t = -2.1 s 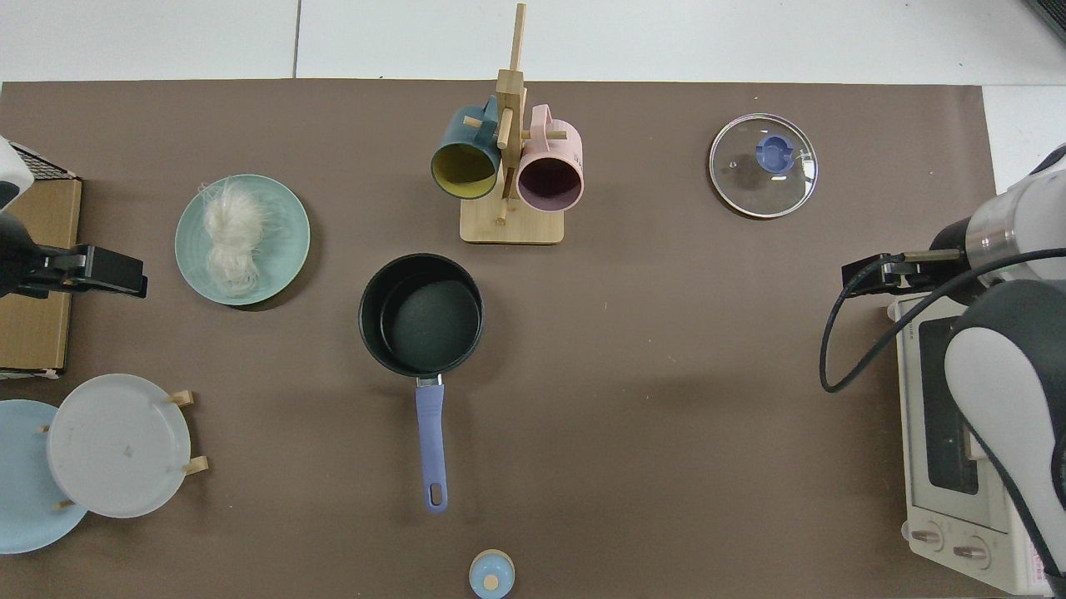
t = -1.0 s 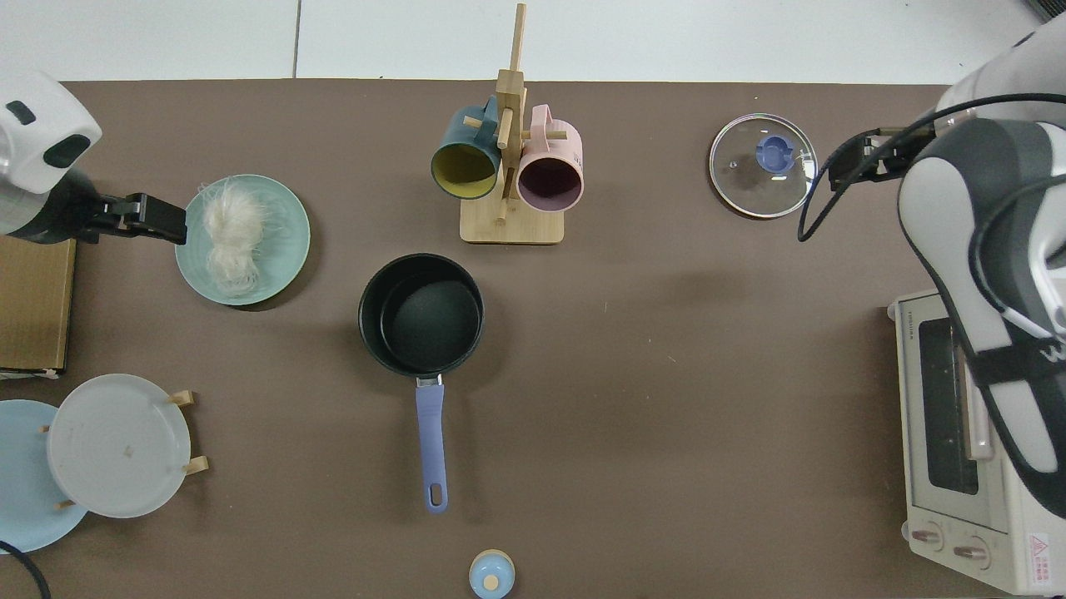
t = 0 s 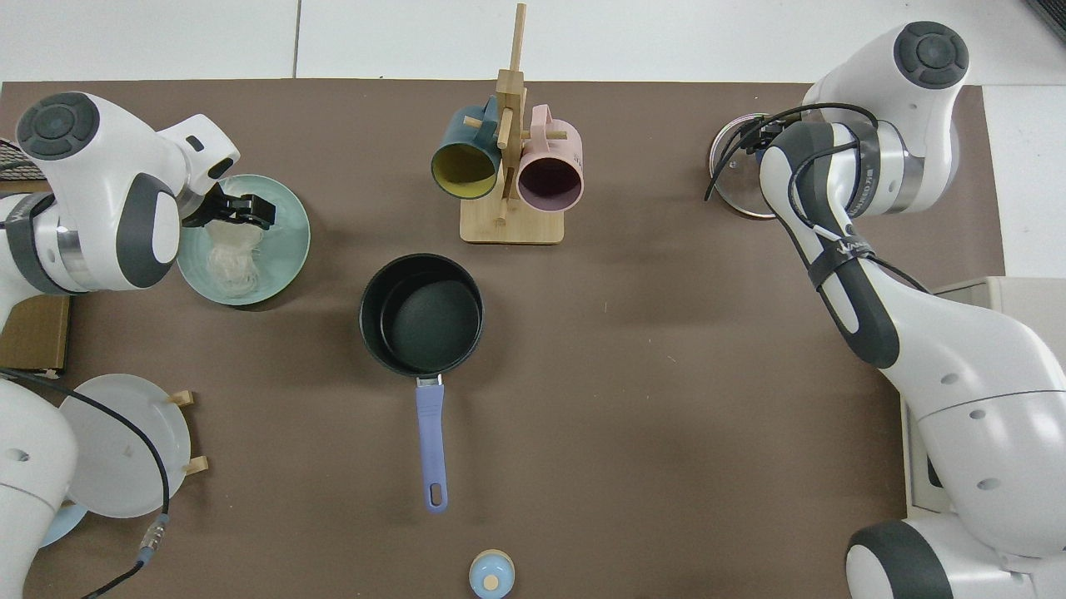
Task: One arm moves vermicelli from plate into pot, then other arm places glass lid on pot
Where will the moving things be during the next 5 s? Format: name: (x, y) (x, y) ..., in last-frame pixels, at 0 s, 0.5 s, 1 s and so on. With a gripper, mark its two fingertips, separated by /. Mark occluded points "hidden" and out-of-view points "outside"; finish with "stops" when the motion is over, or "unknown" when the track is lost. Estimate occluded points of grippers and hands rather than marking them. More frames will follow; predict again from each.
white vermicelli bundle: (233, 238) (232, 240) (216, 233) (204, 245) (293, 284) (397, 326) (431, 337) (434, 329) (433, 326) (433, 326) hidden
glass lid with blue knob: (763, 165) (763, 165) (763, 165) (763, 165) (781, 155) (829, 198) (832, 263) (772, 306) (661, 331) hidden (434, 314)
robot's left gripper: (266, 223)/(206, 221) (265, 233)/(231, 232) (251, 233)/(224, 233) (235, 227)/(205, 225) (293, 264)/(262, 264) (426, 298)/(397, 303) (448, 323)/(422, 328) (446, 300)/(382, 314) (287, 268)/(213, 269) (186, 278)/(105, 276) (155, 293)/(63, 297)
robot's right gripper: (810, 148)/(754, 148) (804, 154)/(748, 154) (802, 158)/(746, 158) (796, 155)/(750, 155) (805, 139)/(767, 139) (874, 163)/(826, 163) (909, 277)/(857, 278) (819, 289)/(768, 292) (666, 327)/(613, 328) (554, 331)/(504, 329) (459, 303)/(410, 300)

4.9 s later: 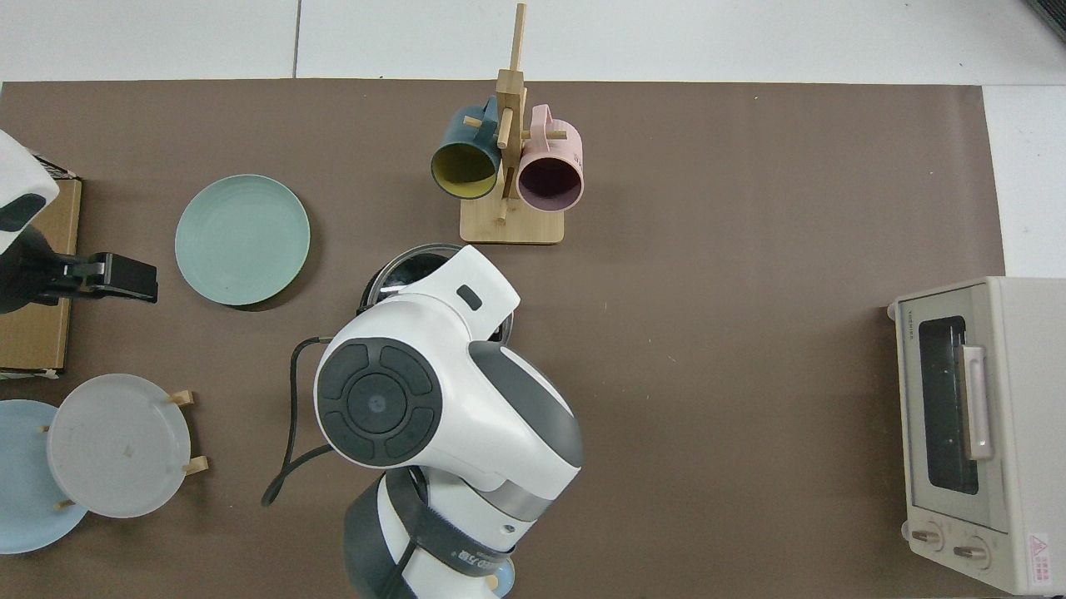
glass lid with blue knob: (436, 314) (423, 310) (417, 313) (413, 303) (409, 296) (409, 290) (411, 285) (420, 291) (421, 309) (433, 317) (431, 314)
robot's right gripper: (467, 312)/(418, 309) (446, 308)/(399, 306) (438, 317)/(393, 317) (436, 301)/(391, 303) (431, 294)/(387, 297) (432, 280)/(388, 285) (429, 283)/(386, 289) (443, 283)/(399, 287) (441, 307)/(396, 307) (452, 317)/(409, 320) (445, 312)/(402, 316)

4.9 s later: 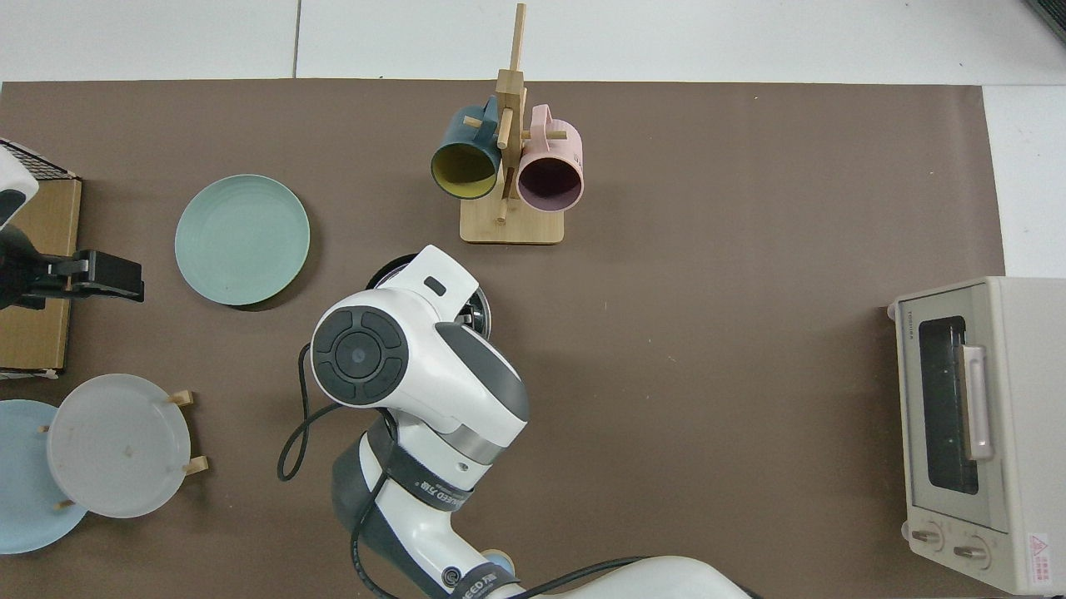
glass lid with blue knob: (431, 314) (427, 312) (425, 311) (424, 310) (423, 307) (423, 306) (427, 295) (423, 294) (420, 296) stops
robot's right gripper: (446, 314)/(403, 317) (439, 306)/(397, 310) (439, 305)/(398, 309) (439, 303)/(397, 308) (439, 301)/(397, 306) (438, 298)/(396, 304) (440, 288)/(398, 293) (437, 281)/(394, 286) (436, 283)/(393, 288) (433, 286)/(387, 292) (439, 286)/(379, 294)

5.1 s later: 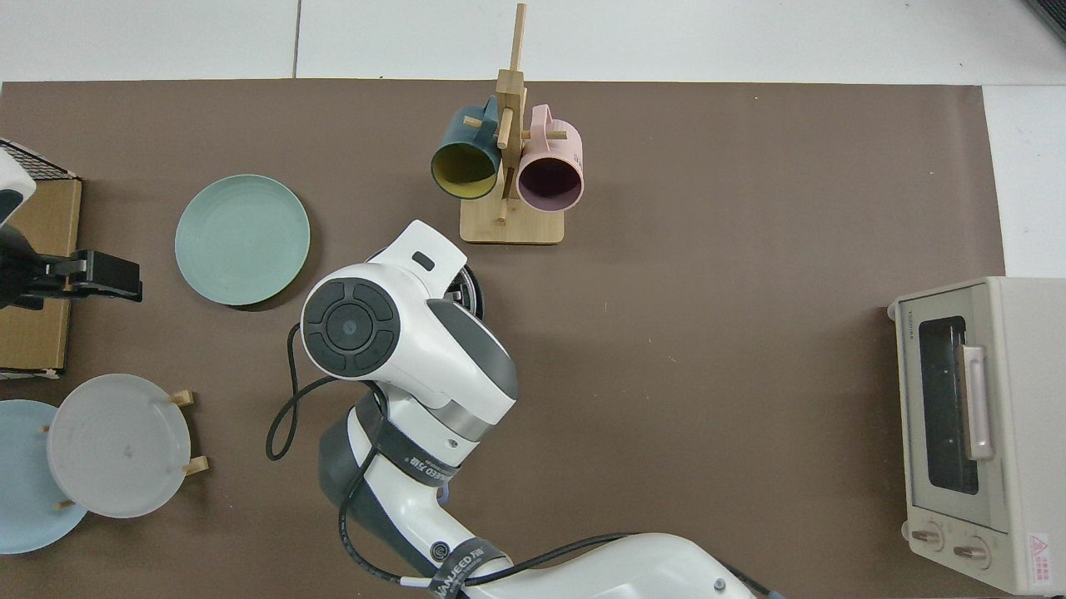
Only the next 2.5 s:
robot's right gripper: (439, 292)/(387, 298) (440, 298)/(397, 304) (438, 299)/(396, 304) (444, 296)/(383, 304) (461, 279)/(390, 285) (667, 264)/(585, 258)

